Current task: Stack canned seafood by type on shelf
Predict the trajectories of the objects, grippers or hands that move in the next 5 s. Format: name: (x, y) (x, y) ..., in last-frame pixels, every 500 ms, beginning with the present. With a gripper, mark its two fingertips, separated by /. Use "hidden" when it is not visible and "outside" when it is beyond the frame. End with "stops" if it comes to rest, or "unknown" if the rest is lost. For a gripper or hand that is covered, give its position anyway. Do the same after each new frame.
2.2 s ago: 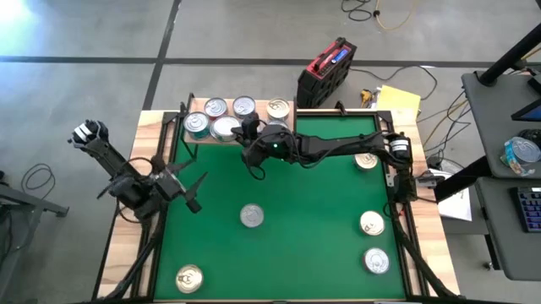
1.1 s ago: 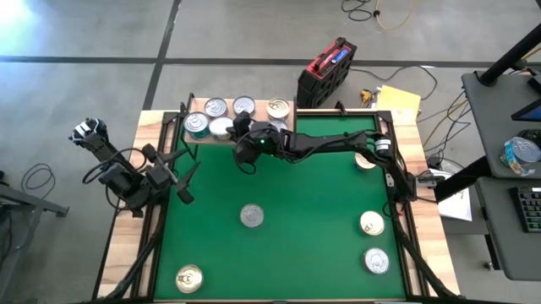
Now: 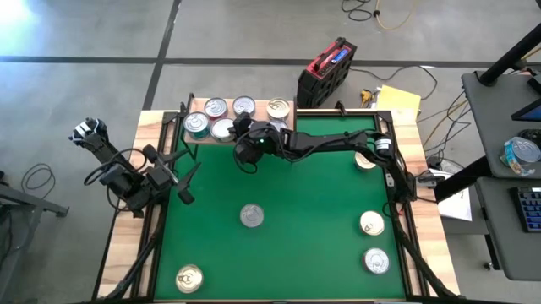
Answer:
robot's right gripper: (231, 138)/(228, 130) (231, 138)/(227, 127) (229, 136)/(225, 124) (229, 135)/(226, 124) (230, 138)/(226, 123) (234, 133)/(232, 116) (233, 135)/(231, 118) (234, 134)/(233, 116) (230, 134)/(230, 115) (231, 135)/(231, 116) (236, 137)/(236, 117)

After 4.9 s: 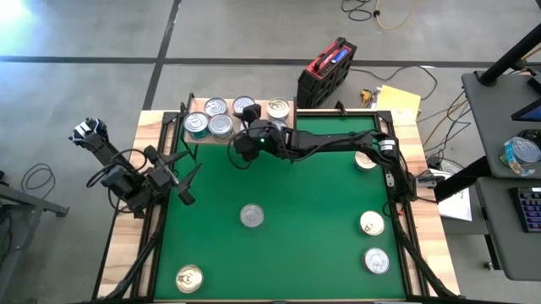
robot's left gripper: (192, 151)/(201, 163) (194, 153)/(203, 165) (198, 159)/(208, 171) (198, 159)/(208, 171) (198, 159)/(207, 171) (198, 159)/(208, 171) (198, 159)/(208, 171) (198, 159)/(208, 171) (198, 159)/(208, 171) (207, 169)/(215, 181) (224, 189)/(231, 203)
robot's right gripper: (234, 135)/(234, 116) (250, 151)/(251, 129) (250, 141)/(251, 138) (250, 128)/(250, 128) (249, 131)/(249, 131) (249, 134)/(249, 134) (248, 136)/(248, 136) (248, 136)/(248, 136) (247, 133)/(247, 133) (254, 157)/(254, 157) (281, 186)/(281, 186)

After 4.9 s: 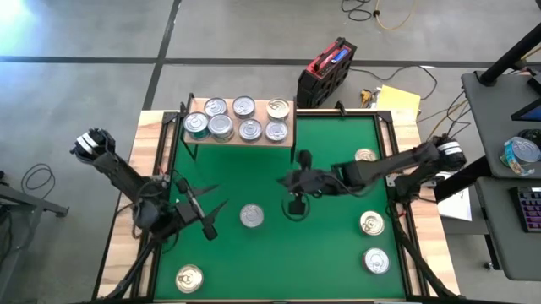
gold-lidded can with pink label: (371, 224) (371, 224) (371, 224) (371, 224) hidden hidden hidden hidden (356, 220) (354, 221) (350, 219)
robot's left gripper: (220, 186)/(228, 199) (247, 220)/(251, 233) (252, 229)/(251, 239) (242, 223)/(242, 231) (225, 201)/(226, 209) (231, 189)/(231, 198) (232, 185)/(232, 192) (229, 174)/(230, 180) (226, 171)/(227, 177) (226, 175)/(227, 180) (226, 179)/(227, 185)
robot's right gripper: (277, 180)/(277, 180) (289, 196)/(289, 196) (295, 207)/(295, 207) (338, 220)/(338, 220) (367, 219)/(367, 219) (376, 215)/(376, 215) (368, 220)/(368, 220) (361, 227)/(361, 227) (348, 220)/(348, 220) (340, 213)/(340, 213) (356, 218)/(356, 218)

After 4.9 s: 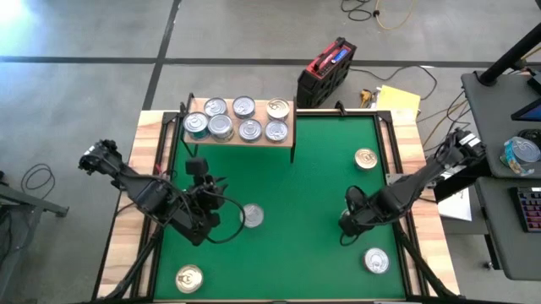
gold-lidded can with pink label: (352, 219) (342, 220) (328, 218) (319, 217) (319, 217) (319, 218) (319, 218) (317, 218) (314, 219) (309, 222) (301, 226)
robot's left gripper: (225, 178)/(227, 183) (226, 185)/(227, 190) (227, 186)/(228, 191) (237, 207)/(237, 212) (257, 218)/(257, 224) (260, 221)/(260, 226) (271, 224)/(271, 230) (273, 224)/(273, 229) (275, 225)/(275, 230) (277, 225)/(277, 230) (280, 230)/(280, 235)
robot's right gripper: (355, 217)/(355, 217) (349, 224)/(349, 224) (330, 219)/(330, 219) (314, 213)/(314, 213) (330, 212)/(330, 212) (342, 214)/(342, 214) (336, 217)/(336, 217) (330, 216)/(330, 216) (324, 213)/(324, 213) (321, 214)/(321, 214) (308, 219)/(308, 219)

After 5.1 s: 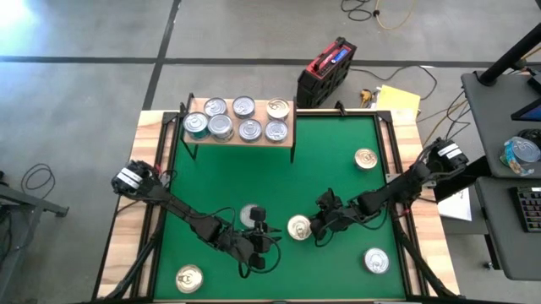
gold-lidded can with pink label: (299, 227) (299, 227) (299, 227) (300, 227) (297, 228) (295, 229) (297, 227) (298, 225) (301, 224) (302, 208) (292, 165)
robot's left gripper: (282, 231)/(282, 236) (291, 234)/(291, 239) (293, 229)/(293, 233) (292, 229)/(292, 234) (288, 232)/(288, 237) (290, 232)/(290, 237) (294, 233)/(294, 237) (294, 233)/(294, 237) (293, 236)/(293, 240) (278, 234)/(277, 238) (248, 213)/(248, 218)
robot's right gripper: (309, 219)/(309, 219) (314, 218)/(314, 218) (318, 218)/(319, 217) (315, 219)/(317, 215) (310, 222)/(315, 211) (307, 230)/(313, 218) (300, 237)/(308, 221) (296, 234)/(306, 219) (297, 232)/(303, 223) (307, 220)/(313, 211) (294, 167)/(297, 162)

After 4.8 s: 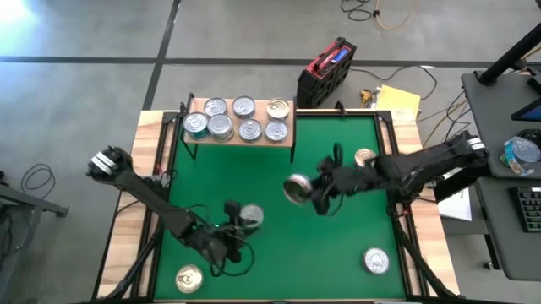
gold-lidded can with pink label: (298, 189) (283, 128) (282, 116) (282, 103) stops
robot's left gripper: (259, 223)/(259, 227) (238, 200)/(238, 205) (228, 181)/(230, 185) (222, 172)/(224, 175) stops
robot's right gripper: (300, 194)/(305, 187) (289, 130)/(290, 129) (286, 99)/(286, 102) (286, 97)/(287, 101) (286, 99)/(288, 103) (287, 102)/(289, 105) (286, 99)/(288, 103) (285, 97)/(288, 101) (284, 98)/(287, 101) (282, 100)/(285, 102) (281, 103)/(285, 104)

